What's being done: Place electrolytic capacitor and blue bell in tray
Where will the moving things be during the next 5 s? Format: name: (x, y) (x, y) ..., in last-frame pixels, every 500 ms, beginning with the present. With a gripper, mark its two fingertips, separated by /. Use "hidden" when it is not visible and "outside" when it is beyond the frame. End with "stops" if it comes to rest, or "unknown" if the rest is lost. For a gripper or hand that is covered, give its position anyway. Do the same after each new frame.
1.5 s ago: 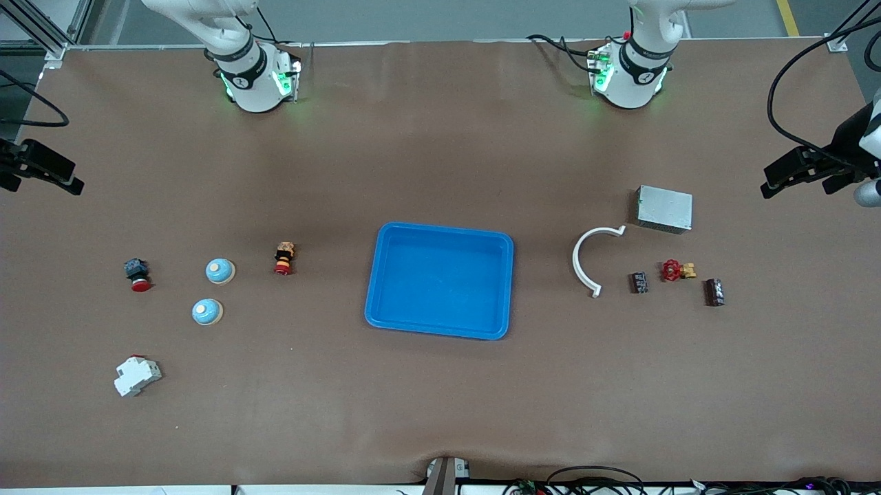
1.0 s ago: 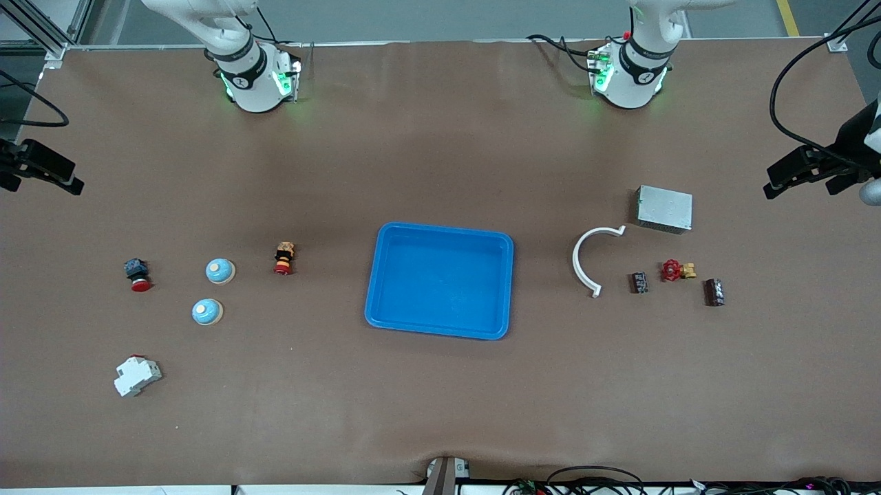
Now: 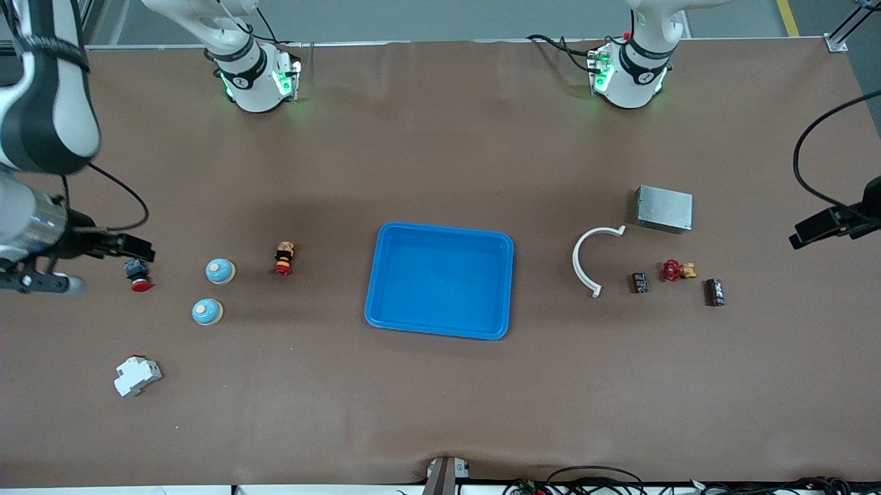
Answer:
blue bell: (207, 312) (207, 312) (207, 312) (207, 312) (207, 312) (209, 311) (233, 301) (294, 284) (355, 263) (393, 249) (405, 251)
black electrolytic capacitor: (714, 292) (714, 292) (714, 292) (714, 292) (714, 292) (714, 292) (714, 292) (712, 293) (719, 295) (712, 285) (618, 264)
robot's left gripper: (794, 242)/(847, 233) (763, 274)/(808, 264) (749, 297)/(789, 286) (725, 302)/(762, 293) (707, 305)/(741, 295) (698, 301)/(732, 291) (701, 300)/(727, 292) (707, 298)/(719, 295) (714, 301)/(726, 298) (714, 290)/(727, 284) (625, 267)/(637, 259)
robot's right gripper: (104, 253)/(150, 256) (141, 298)/(182, 301) (159, 313)/(197, 316) (179, 313)/(214, 316) (185, 314)/(218, 317) (193, 315)/(216, 317) (212, 305)/(236, 307) (273, 287)/(297, 294) (346, 259)/(368, 269) (381, 242)/(402, 253) (395, 244)/(415, 255)

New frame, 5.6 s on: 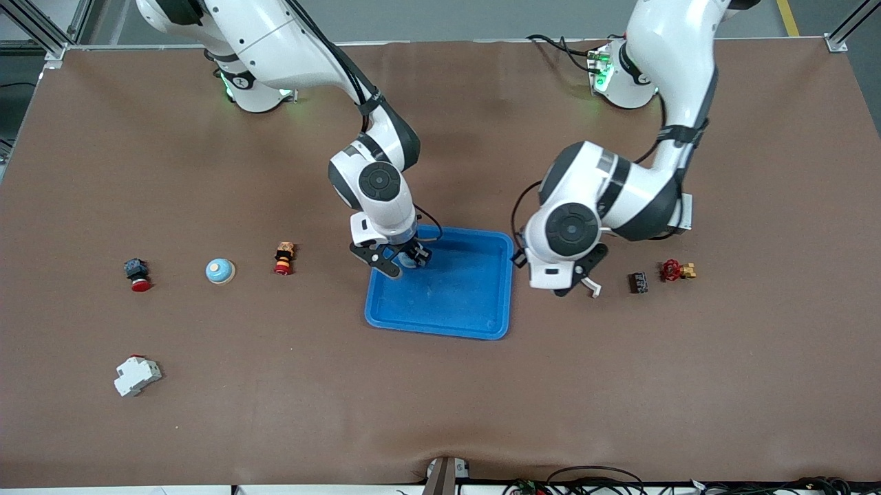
black electrolytic capacitor: (522, 256) (478, 261) hidden hidden hidden hidden (486, 264) stops
robot's left gripper: (526, 246)/(536, 237) (478, 258)/(486, 248) (475, 275)/(483, 265) (484, 273)/(491, 263) (483, 271)/(490, 262) (476, 278)/(493, 255) (516, 283)/(542, 254) (588, 293)/(626, 275) (627, 296)/(667, 285) (634, 295)/(672, 285) (623, 291)/(660, 282)
robot's right gripper: (399, 251)/(418, 262) (397, 252)/(416, 264) (396, 254)/(415, 265) (396, 255)/(415, 267) (389, 254)/(419, 272) (340, 272)/(376, 286) (262, 280)/(299, 287) (208, 280)/(245, 281) (192, 275)/(228, 275) stops

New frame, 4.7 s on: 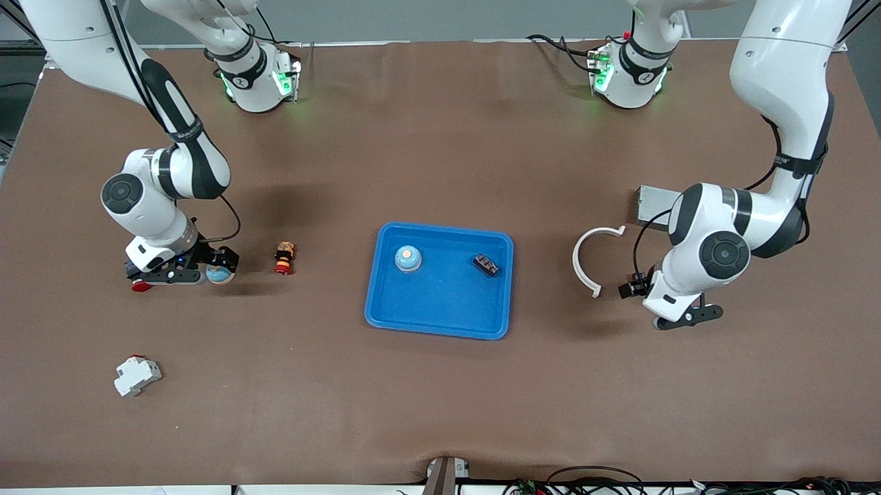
blue bell: (220, 271) (220, 271) (220, 271) (220, 271) (223, 272) (233, 275) (290, 269) (348, 267) (387, 282) (392, 286) (397, 291)
black electrolytic capacitor: (639, 282) (639, 282) (639, 282) (636, 283) (637, 287) (641, 290) (604, 285) (520, 289) (485, 302) (481, 305) (478, 308)
robot's left gripper: (628, 293)/(666, 284) (624, 290)/(660, 282) (617, 287)/(651, 278) (616, 287)/(650, 277) (628, 286)/(641, 282) (636, 290)/(649, 286) (598, 283)/(610, 275) (517, 289)/(528, 280) (480, 305)/(490, 297) (472, 313)/(481, 305) (471, 314)/(480, 306)
robot's right gripper: (196, 269)/(231, 269) (196, 270)/(231, 270) (197, 270)/(232, 270) (205, 272)/(228, 272) (206, 273)/(229, 273) (217, 274)/(241, 276) (279, 266)/(302, 272) (337, 262)/(359, 272) (374, 275)/(395, 287) (381, 278)/(401, 290) (385, 281)/(405, 293)

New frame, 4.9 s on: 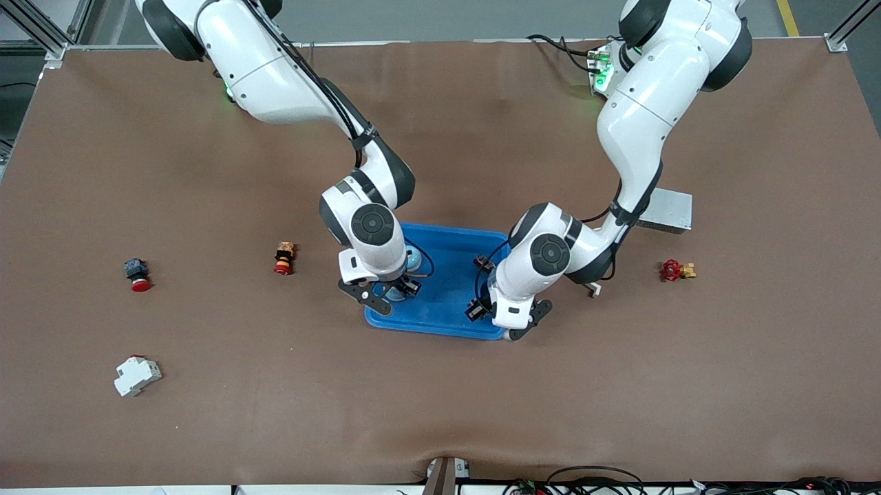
robot's left gripper: (471, 314)/(480, 306) (471, 315)/(481, 307) (466, 328)/(491, 304) (514, 314)/(542, 286) (603, 306)/(639, 289) (650, 301)/(685, 292) (689, 305)/(728, 295) (724, 300)/(767, 295) (779, 267)/(831, 264) (775, 224)/(836, 225) (787, 243)/(846, 241)
robot's right gripper: (385, 281)/(405, 292) (386, 284)/(405, 296) (383, 288)/(402, 301) (384, 291)/(404, 303) (385, 291)/(404, 304) (388, 290)/(409, 303) (383, 286)/(413, 305) (350, 293)/(386, 308) (250, 297)/(296, 303) (167, 293)/(218, 294) (115, 280)/(171, 280)

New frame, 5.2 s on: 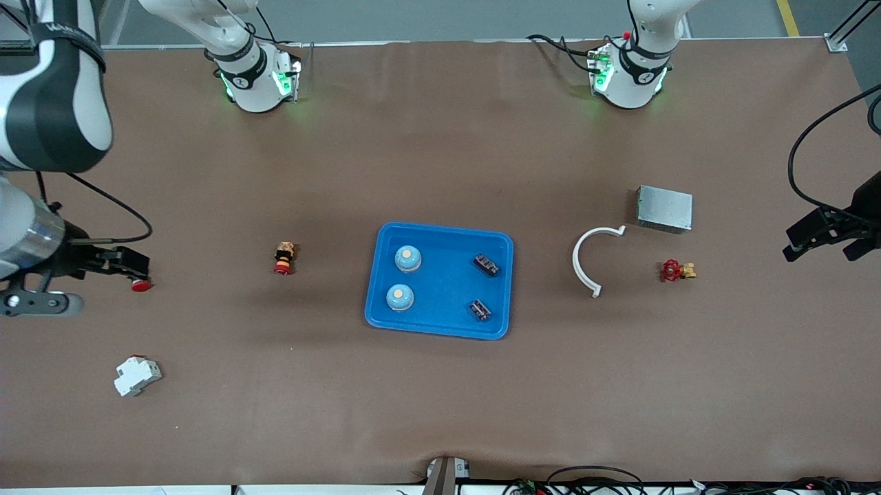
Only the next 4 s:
robot's left gripper: (789, 258)/(844, 256) (780, 257)/(836, 256) (785, 251)/(842, 248) (787, 250)/(843, 248) (795, 248)/(852, 244) (788, 222)/(846, 219) (790, 202)/(847, 197) (789, 203)/(846, 198) (776, 208)/(836, 204)
robot's right gripper: (86, 273)/(143, 275) (62, 243)/(118, 246) (38, 209)/(90, 214) (40, 189)/(91, 194) (35, 184)/(89, 187) (36, 184)/(90, 187) (36, 184)/(90, 187) (34, 184)/(89, 187) (25, 181)/(82, 184)

